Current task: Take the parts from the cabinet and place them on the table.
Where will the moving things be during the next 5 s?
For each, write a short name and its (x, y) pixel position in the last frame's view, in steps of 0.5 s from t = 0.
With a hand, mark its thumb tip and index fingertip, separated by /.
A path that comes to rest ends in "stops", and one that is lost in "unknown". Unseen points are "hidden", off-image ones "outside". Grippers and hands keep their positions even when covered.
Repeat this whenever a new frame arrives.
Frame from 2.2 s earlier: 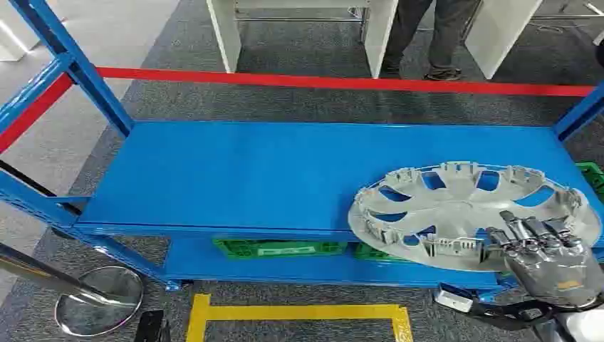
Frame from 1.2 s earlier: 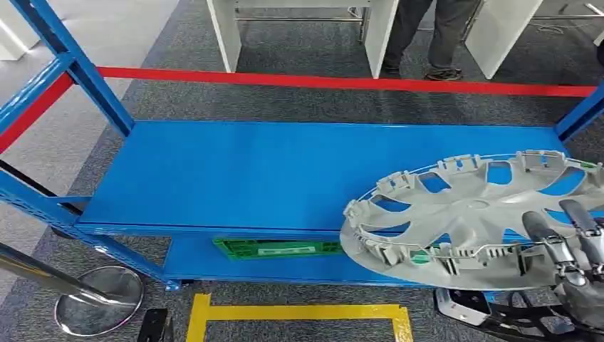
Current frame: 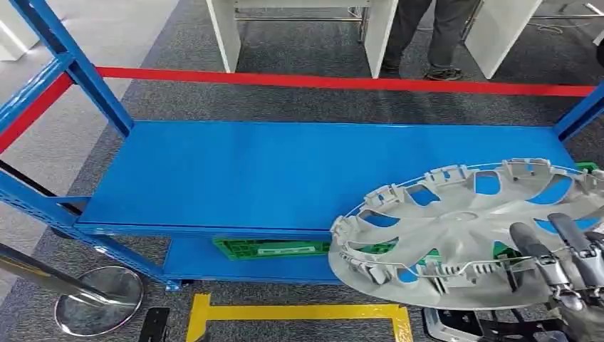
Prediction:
silver plastic hubcap: (472, 231) (470, 252) (473, 286) (466, 291) (457, 289) (445, 298) (436, 303) (429, 305) (439, 301) (429, 296) (420, 293)
right robot hand: (514, 226)/(553, 215) (504, 231)/(541, 221) (495, 229)/(529, 220) (490, 227)/(525, 217) (486, 226)/(524, 214) (472, 230)/(512, 218) (460, 235)/(498, 222) (451, 241)/(484, 224) (447, 243)/(477, 226) (447, 243)/(476, 225) (442, 241)/(470, 222)

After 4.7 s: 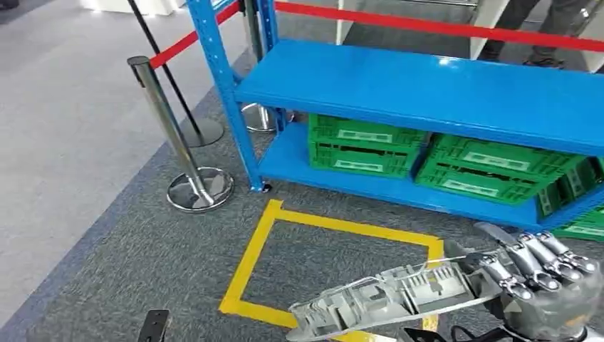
silver plastic hubcap: (417, 296) (421, 291) (425, 286) (424, 284) (410, 292) (422, 294) (399, 294) (403, 298) (393, 295) (384, 291) (381, 287)
right robot hand: (447, 243)/(476, 224) (438, 240)/(466, 221) (429, 237)/(455, 219) (422, 236)/(446, 218) (420, 245)/(438, 224) (414, 249)/(435, 231) (412, 246)/(424, 236) (394, 248)/(415, 229) (382, 246)/(403, 226) (373, 244)/(395, 224) (369, 238)/(391, 217)

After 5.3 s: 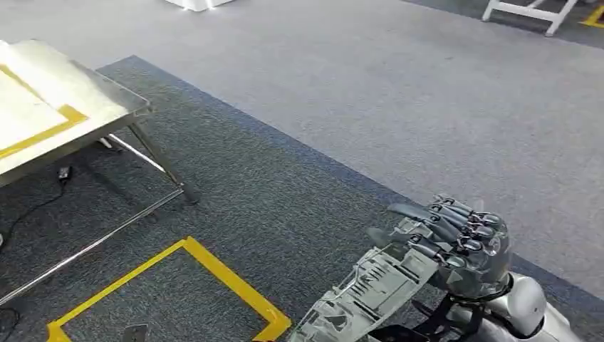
silver plastic hubcap: (382, 286) (389, 282) (382, 280) (382, 277) (380, 278) (383, 277) (381, 272) stops
right robot hand: (368, 231)/(388, 207) (382, 222)/(406, 197) (380, 222)/(407, 196) (383, 220)/(406, 193) (383, 220)/(407, 193) (379, 219)/(402, 192) (382, 215)/(406, 188) (379, 218)/(403, 191) stops

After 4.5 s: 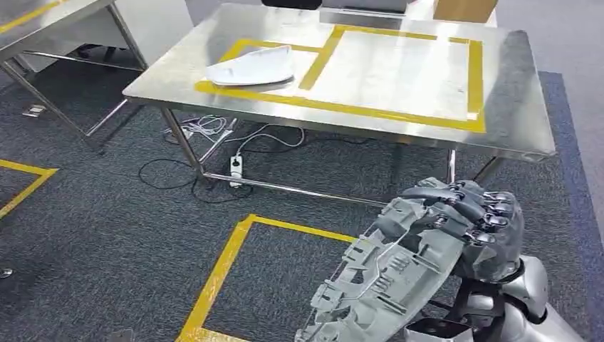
silver plastic hubcap: (384, 270) (384, 269) (385, 269) (386, 269) (387, 271) (384, 270) (390, 270) (389, 268) (395, 268) (412, 268) (420, 241)
right robot hand: (377, 220)/(402, 193) (380, 221)/(405, 192) (383, 221)/(408, 192) (385, 220)/(410, 191) (386, 218)/(410, 191) (388, 221)/(413, 192) (392, 217)/(418, 189) (395, 220)/(420, 190) (397, 217)/(423, 188) (396, 209)/(420, 177) (400, 175)/(419, 139)

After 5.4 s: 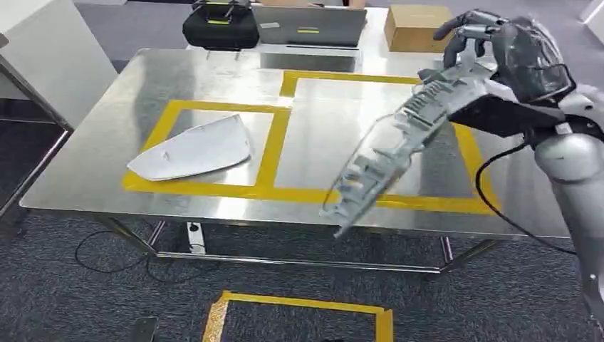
silver plastic hubcap: (412, 137) (451, 106) (479, 111) (482, 111) (456, 119) (415, 146) (412, 143) (412, 143) (419, 135) (413, 119) (410, 105)
right robot hand: (420, 73)/(435, 36) (464, 59)/(483, 21) (455, 72)/(471, 36) (440, 75)/(454, 40) (398, 79)/(411, 44) (321, 98)/(333, 60) (356, 118)/(367, 77) (446, 150)/(455, 106) (526, 229)/(540, 209) (534, 304)/(545, 278) outside

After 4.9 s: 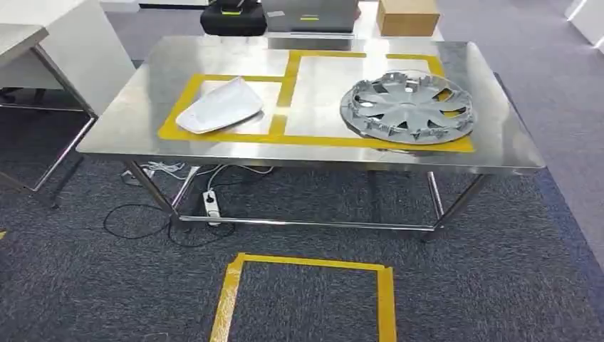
silver plastic hubcap: (409, 109) (413, 92) (469, 94) (541, 112) (596, 128) hidden hidden hidden hidden hidden hidden
human hand: outside outside outside outside outside outside (95, 147)/(89, 152) (156, 130)/(151, 135) (219, 116)/(215, 121) (280, 110)/(276, 115) (343, 113)/(338, 117)

